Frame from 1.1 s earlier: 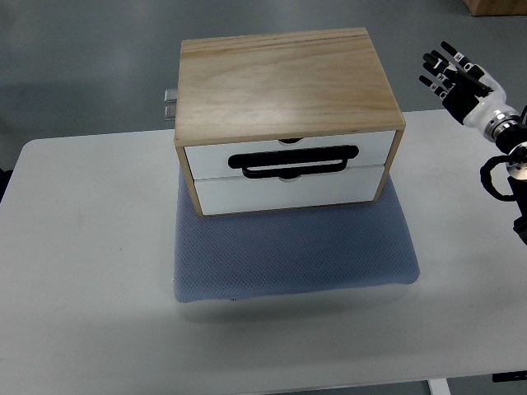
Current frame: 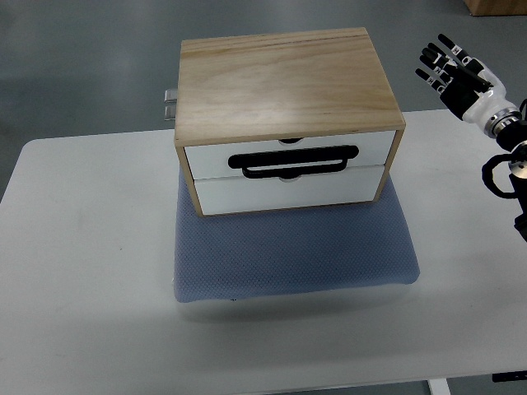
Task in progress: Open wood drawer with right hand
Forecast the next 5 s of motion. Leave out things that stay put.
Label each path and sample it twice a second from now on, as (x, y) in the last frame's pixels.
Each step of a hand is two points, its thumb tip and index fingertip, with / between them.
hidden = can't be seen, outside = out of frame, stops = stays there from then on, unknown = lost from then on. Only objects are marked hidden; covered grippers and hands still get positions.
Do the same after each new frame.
white-front wooden drawer with black handle: (290, 155) (290, 155) (290, 155) (290, 155) (290, 155) (290, 155) (290, 155) (290, 155) (290, 158) (291, 166) (293, 173)
black and white robot hand: (424, 51)/(440, 36) (430, 48)/(448, 26) (444, 34)/(457, 9) (417, 35)/(412, 8) (355, 93)/(331, 60) (319, 180)/(287, 140) (320, 199)/(289, 162) (320, 203)/(297, 165) (324, 212)/(306, 172) (332, 225)/(311, 187) (338, 239)/(314, 200)

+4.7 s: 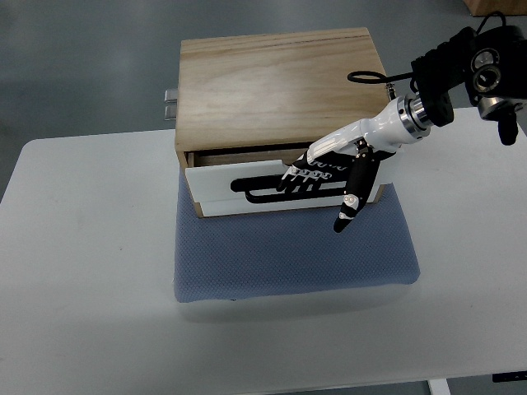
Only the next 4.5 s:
white-front wooden drawer with black handle: (292, 170) (294, 175) (295, 179) (296, 183) stops
black and white robot hand: (336, 231)/(314, 192) (339, 244)/(314, 205) (344, 252)/(316, 211) (349, 259)/(318, 218) (354, 245)/(323, 205) (359, 143)/(337, 112) (365, 41)/(351, 19) outside outside (456, 4)/(476, 0)

